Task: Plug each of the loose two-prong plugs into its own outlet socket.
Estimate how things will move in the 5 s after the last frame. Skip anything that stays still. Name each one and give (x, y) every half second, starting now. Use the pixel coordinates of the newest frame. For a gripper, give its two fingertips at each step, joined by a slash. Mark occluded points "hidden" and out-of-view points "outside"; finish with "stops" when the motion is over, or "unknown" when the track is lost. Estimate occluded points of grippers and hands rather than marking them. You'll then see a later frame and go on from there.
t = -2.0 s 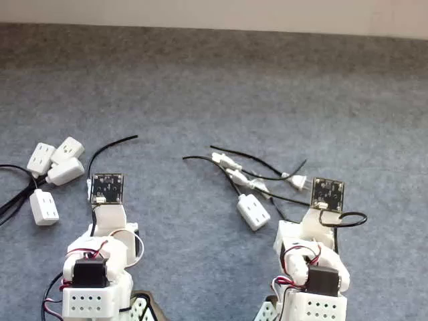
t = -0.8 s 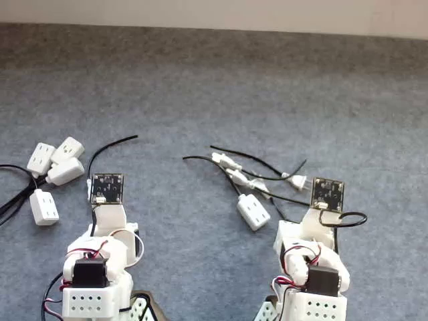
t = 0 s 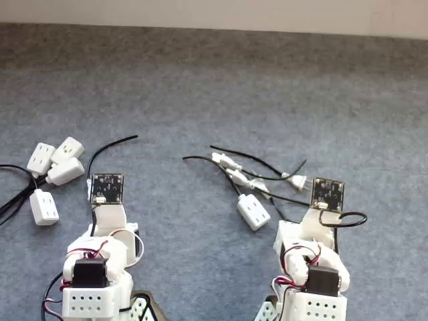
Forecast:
white outlet socket with short black cord: (247, 203) (247, 203) (247, 203) (247, 203) (247, 203) (242, 202) (227, 172) (199, 170) (187, 182) stops
right gripper: (300, 229)/(308, 230) (294, 227)/(303, 228) (292, 184)/(308, 184) (290, 140)/(314, 140) (257, 182)/(288, 181) (244, 206)/(268, 197) (222, 186)/(244, 180) (189, 181)/(210, 176) (180, 160)/(204, 152) (235, 96)/(262, 93) (318, 17)/(328, 21)

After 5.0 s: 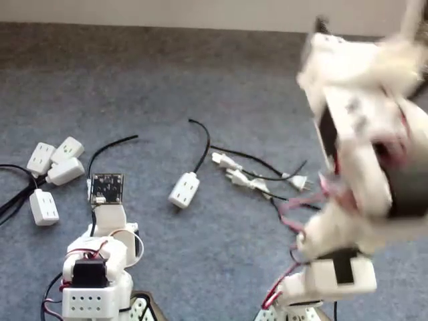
white two-prong plug with short black cord: (98, 178) (98, 178) (98, 178) (98, 178) (98, 178) (98, 178) (100, 177) (112, 146) (127, 102) (129, 106) (156, 128)
left gripper: (120, 225)/(112, 225) (120, 225)/(112, 225) (48, 169)/(41, 178) (74, 181)/(57, 190) (99, 192)/(73, 202) (110, 199)/(81, 210) (109, 201)/(88, 209) (115, 172)/(104, 174) (137, 123)/(128, 127) (160, 112)/(154, 123) (192, 127)/(186, 137)
right gripper: (318, 17)/(328, 21) (376, 46)/(384, 63) (345, 47)/(354, 59) (333, 97)/(343, 104) (322, 147)/(331, 149) (313, 172)/(323, 172) (309, 177)/(319, 176) (309, 177)/(318, 176) (301, 181)/(311, 180) (282, 193)/(291, 191) (259, 192)/(268, 188)

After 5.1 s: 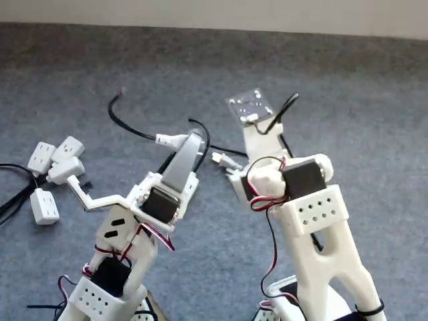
white two-prong plug with short black cord: (163, 134) (166, 135) (147, 163) (132, 186) (132, 186) (132, 186) (131, 186) (139, 162) (146, 125) (143, 114) (152, 121)
left gripper: (199, 131)/(193, 140) (201, 136)/(195, 144) (171, 176)/(152, 182) (147, 207)/(116, 212) (138, 200)/(107, 205) (127, 193)/(105, 195) (128, 192)/(114, 193) (134, 170)/(124, 171) (141, 134)/(131, 135) (147, 119)/(136, 125) (160, 123)/(151, 130)
right gripper: (255, 191)/(263, 187) (248, 179)/(257, 176) (260, 188)/(268, 186) (269, 195)/(278, 194) (269, 195)/(278, 194) (269, 195)/(278, 194) (269, 195)/(278, 194) (269, 196)/(278, 195) (271, 198)/(279, 197) (262, 202)/(271, 201) (254, 194)/(263, 192)

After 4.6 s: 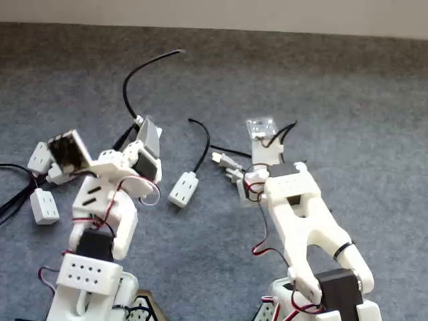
white two-prong plug with short black cord: (142, 113) (155, 123) (169, 133) (187, 149) (201, 163) (178, 160) (137, 165) (121, 182) (105, 198) (113, 189) (120, 182)
left gripper: (148, 116)/(137, 124) (163, 124)/(154, 132) (179, 132)/(171, 140) (198, 142)/(192, 151) (209, 149)/(204, 158) (183, 151)/(177, 159) (140, 163)/(131, 169) (124, 184)/(111, 190) (107, 206)/(92, 211) (114, 199)/(96, 202) (119, 193)/(100, 194)
right gripper: (260, 203)/(269, 202) (253, 191)/(261, 189) (245, 180)/(254, 177) (243, 165)/(252, 162) (260, 151)/(268, 149) (278, 160)/(286, 159) (277, 187)/(285, 187) (276, 194)/(285, 194) (276, 202)/(284, 202) stops

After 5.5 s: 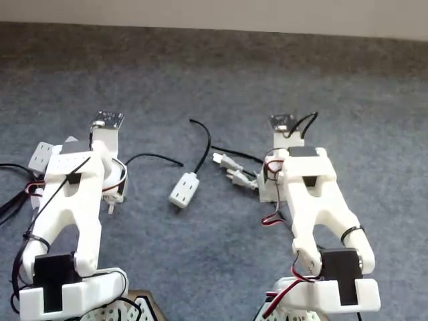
white two-prong plug with short black cord: (122, 182) (122, 182) (122, 182) (122, 182) (122, 182) (122, 181) (118, 134) (130, 130) (142, 127) (152, 125) (159, 133)
left gripper: (121, 198)/(99, 194) (120, 200)/(98, 193) (118, 200)/(97, 192) (117, 200)/(96, 192) (116, 198)/(98, 191) (115, 195)/(103, 190) (106, 150)/(95, 146) (130, 141)/(121, 142) (154, 132)/(147, 138) (174, 126)/(170, 136) (179, 133)/(175, 143)
right gripper: (276, 203)/(284, 203) (276, 203)/(284, 203) (276, 206)/(284, 205) (276, 209)/(284, 208) (276, 211)/(284, 210) (276, 211)/(284, 210) (276, 211)/(284, 210) (265, 203)/(274, 202) (255, 196)/(263, 194) (244, 189)/(253, 185) (233, 179)/(241, 174)

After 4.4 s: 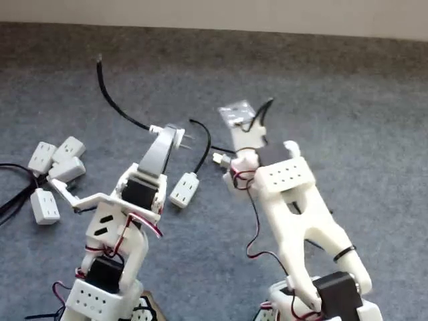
white two-prong plug with short black cord: (151, 124) (157, 131) (164, 139) (168, 145) (167, 147) (166, 149) (130, 145) (105, 139) (98, 78) (143, 146) (173, 154)
left gripper: (173, 125)/(169, 135) (178, 132)/(174, 142) (184, 139)/(180, 148) (188, 144)/(183, 153) (185, 144)/(177, 151) (182, 143)/(171, 149) (144, 139)/(133, 145) (116, 132)/(106, 139) (111, 77)/(100, 84) (149, 159)/(139, 165) (173, 177)/(163, 185)
right gripper: (246, 191)/(255, 187) (235, 181)/(244, 176) (224, 171)/(232, 166) (223, 160)/(231, 155) (262, 147)/(271, 145) (302, 134)/(311, 134) (309, 147)/(318, 147) (301, 176)/(310, 176) (294, 197)/(302, 198) stops

